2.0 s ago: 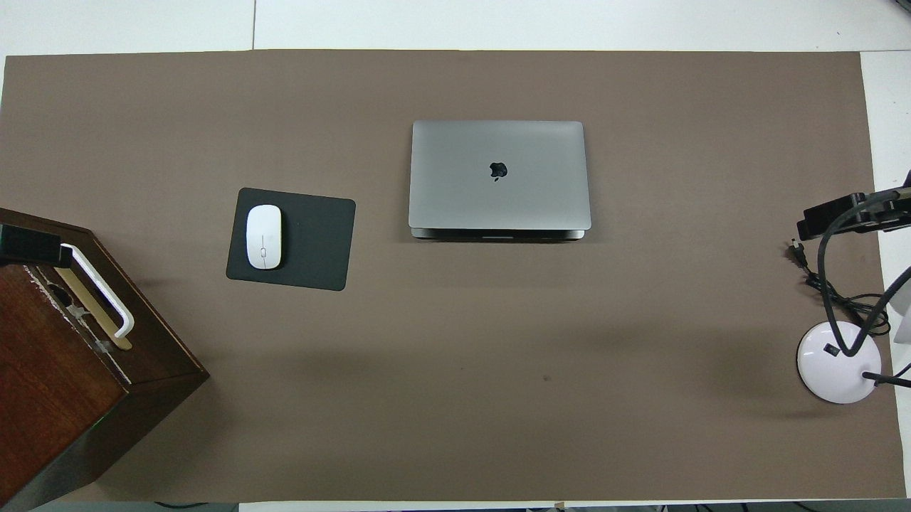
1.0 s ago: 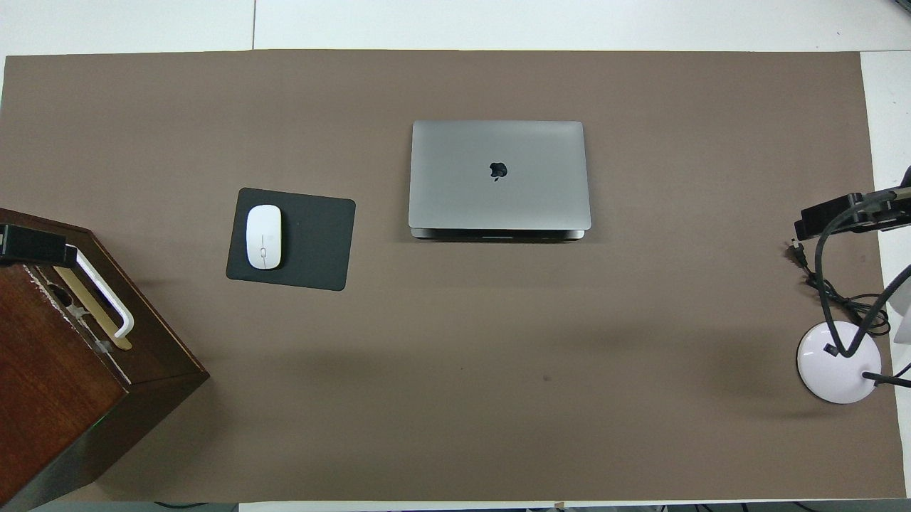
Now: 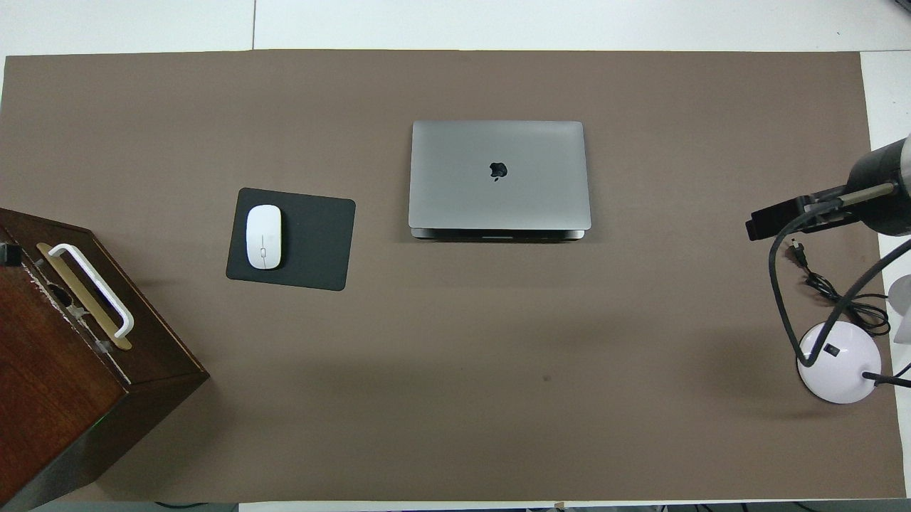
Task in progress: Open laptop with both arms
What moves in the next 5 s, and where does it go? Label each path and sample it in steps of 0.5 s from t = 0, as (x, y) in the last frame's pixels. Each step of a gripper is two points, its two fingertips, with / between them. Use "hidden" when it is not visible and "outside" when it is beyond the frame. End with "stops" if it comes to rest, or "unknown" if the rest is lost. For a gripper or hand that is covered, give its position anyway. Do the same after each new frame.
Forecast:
robot's left gripper: (12, 253)/(3, 253) (59, 209)/(58, 209) (200, 255)/(200, 255) (283, 310)/(282, 310) (362, 307)/(362, 307) (397, 300)/(397, 300) (419, 282)/(419, 281) (430, 265)/(429, 265) (427, 250)/(427, 250) (429, 246)/(429, 246) (431, 242)/(431, 242)
robot's right gripper: (828, 216)/(754, 230) (771, 207)/(702, 231) (685, 212)/(629, 249) (648, 196)/(603, 241) (599, 189)/(567, 236) (584, 191)/(557, 236) (573, 194)/(548, 237) stops

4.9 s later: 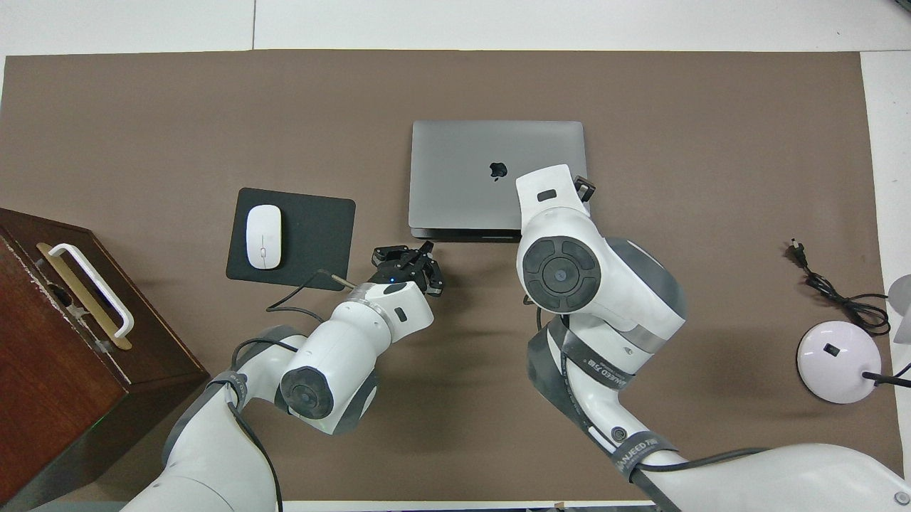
robot's left gripper: (430, 243)/(430, 243) (428, 236)/(427, 236) (426, 230)/(425, 230) stops
robot's right gripper: (573, 194)/(547, 237) (573, 194)/(547, 237) (573, 194)/(547, 237) (573, 194)/(547, 237) (570, 195)/(545, 238) (546, 198)/(522, 246) (541, 199)/(520, 245) (539, 197)/(519, 243) (538, 186)/(518, 233) (536, 180)/(517, 227) (538, 176)/(519, 223)

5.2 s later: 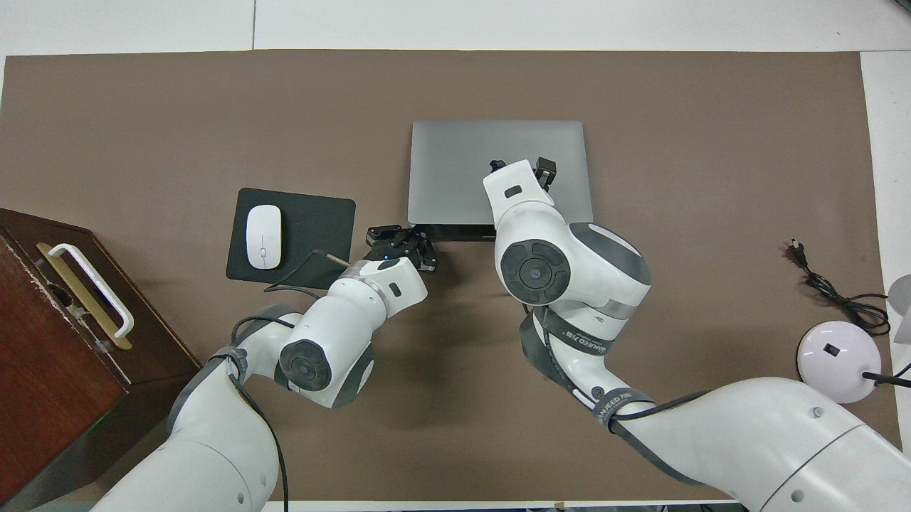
robot's right gripper: (538, 172)/(518, 220) (538, 162)/(518, 210) (540, 151)/(519, 199) (545, 140)/(523, 190) (552, 131)/(529, 182) (553, 126)/(529, 178) (556, 119)/(531, 172) (562, 114)/(536, 167) (564, 110)/(538, 164) (570, 103)/(543, 158) (577, 93)/(548, 148)

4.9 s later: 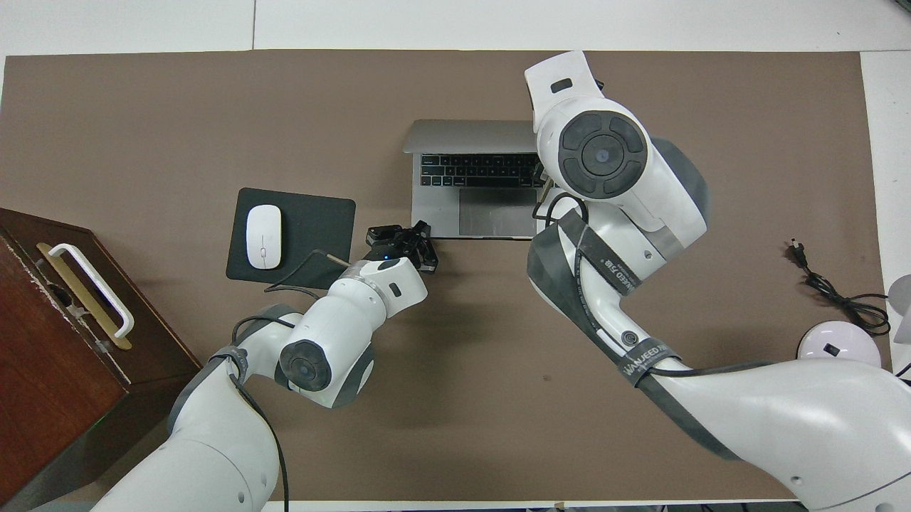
silver laptop: (501, 179) (501, 179) (501, 179) (501, 179) (501, 179) (501, 175) (501, 168) stops
robot's right gripper: (574, 98)/(545, 153) (578, 89)/(549, 145) (585, 84)/(555, 140) (583, 77)/(553, 132) (583, 69)/(551, 123) (586, 60)/(552, 114) (590, 49)/(555, 104) (593, 43)/(557, 98) (597, 37)/(560, 92) (598, 34)/(561, 88) (605, 50)/(568, 102)

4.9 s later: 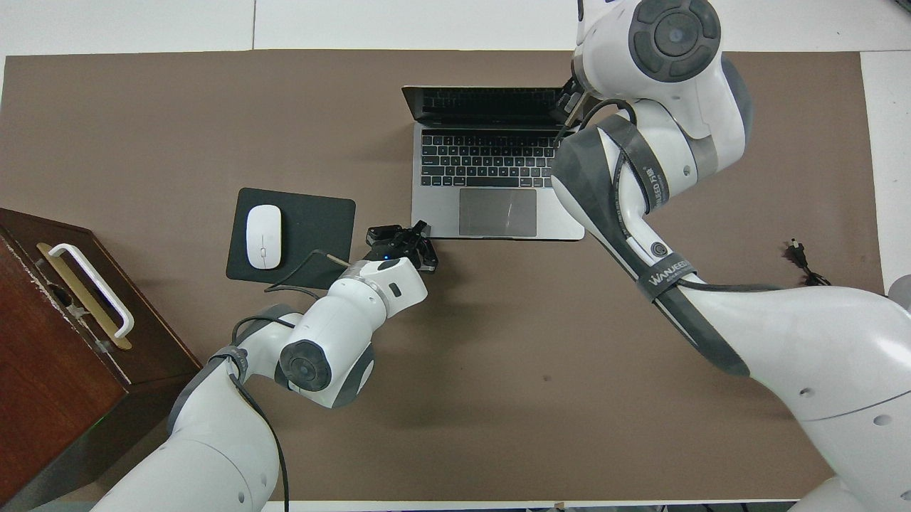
robot's left gripper: (423, 223)/(422, 223) (423, 223)/(422, 223) (422, 217)/(421, 216) (423, 199)/(423, 199) (402, 170)/(402, 170) (335, 174)/(334, 174) (188, 204)/(157, 201) (80, 238)/outside (51, 249)/outside (53, 249)/outside (72, 250)/outside
robot's right gripper: (604, 48)/(567, 101) (609, 58)/(570, 110) (638, 73)/(594, 125) (677, 107)/(624, 150) (704, 165)/(639, 197) (771, 217)/(701, 236) (776, 236)/(704, 249) (782, 236)/(709, 250) (789, 234)/(715, 245) (871, 222)/(796, 218) (847, 234)/(776, 230)

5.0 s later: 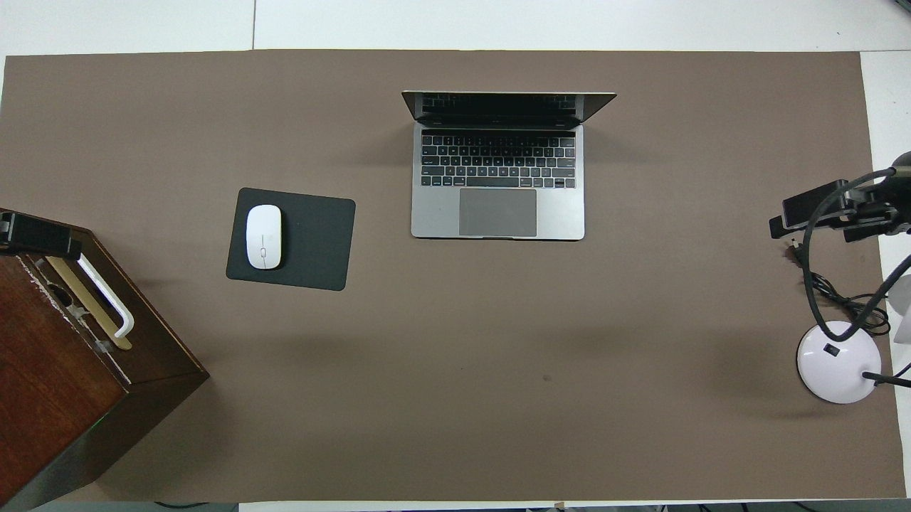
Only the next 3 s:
robot's right gripper: (847, 234)/(776, 230) (843, 235)/(770, 234) (837, 227)/(760, 234) (839, 222)/(762, 230) (839, 219)/(761, 228) (845, 214)/(766, 223) (846, 215)/(767, 223)

